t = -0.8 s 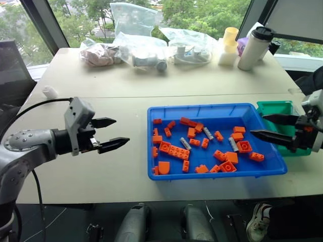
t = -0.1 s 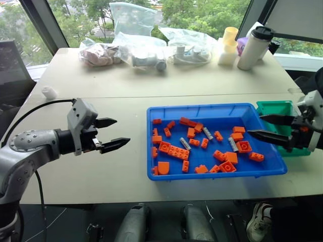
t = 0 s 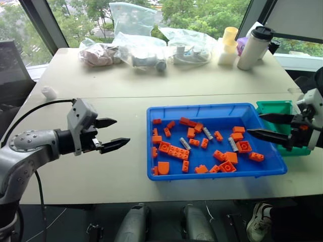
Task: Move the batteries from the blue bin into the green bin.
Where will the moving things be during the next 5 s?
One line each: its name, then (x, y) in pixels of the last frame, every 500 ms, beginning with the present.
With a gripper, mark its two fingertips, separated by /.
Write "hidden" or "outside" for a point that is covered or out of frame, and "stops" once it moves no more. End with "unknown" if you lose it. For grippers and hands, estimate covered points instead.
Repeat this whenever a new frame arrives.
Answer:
gray battery: (185, 144) (182, 143) (182, 143) (182, 143) (181, 142) (219, 129) (283, 107) hidden hidden hidden hidden
gray battery: (233, 144) (229, 143) stops
small orange brick: (219, 136) (214, 135) hidden hidden hidden hidden (212, 133) (213, 133) (213, 134) (214, 134) (217, 134)
square orange brick: (244, 147) (239, 144) (240, 145) hidden hidden hidden (238, 143) stops
left gripper: (118, 121)/(131, 139) (126, 125)/(131, 150) (130, 130)/(136, 155) (132, 131)/(140, 154) (134, 132)/(142, 155) (150, 124)/(158, 147) (177, 108)/(183, 132) (172, 107)/(179, 131) (164, 114)/(167, 140) (159, 115)/(163, 140) (158, 114)/(162, 139)
right gripper: (258, 115)/(246, 130) (216, 110)/(208, 127) (191, 127)/(186, 137) (180, 137)/(176, 145) (180, 139)/(176, 145) (219, 126)/(216, 130) (283, 103)/(280, 106) (282, 96)/(264, 102) (229, 113)/(215, 127) (208, 123)/(198, 133) (204, 126)/(197, 131)

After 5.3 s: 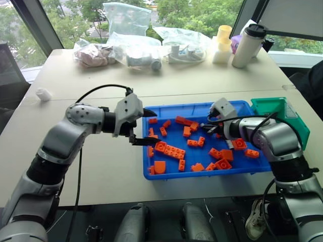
gray battery: (207, 128) (284, 99) (270, 119) hidden hidden hidden (270, 120) (272, 120) hidden hidden hidden
gray battery: (228, 142) (228, 142) (228, 142) (228, 142) (228, 142) (228, 142) (234, 137) (274, 111) hidden hidden hidden
square orange brick: (239, 144) (239, 144) (239, 144) (239, 144) (240, 146) (241, 149) (243, 150) stops
left gripper: (157, 115)/(162, 140) (174, 91)/(181, 114) (176, 90)/(183, 113) (167, 103)/(170, 128) (165, 104)/(169, 129) (163, 104)/(168, 129) (165, 104)/(170, 128) (177, 97)/(184, 120) (167, 98)/(175, 121) (141, 104)/(150, 125) (125, 108)/(136, 128)
right gripper: (205, 125)/(201, 128) (282, 96)/(279, 99) (280, 102)/(275, 104) (251, 111)/(238, 129) (237, 125)/(227, 137) (230, 132)/(224, 140) (233, 133)/(229, 138) (271, 107)/(268, 110) (284, 105)/(276, 110) (284, 105)/(267, 116) (276, 114)/(259, 128)

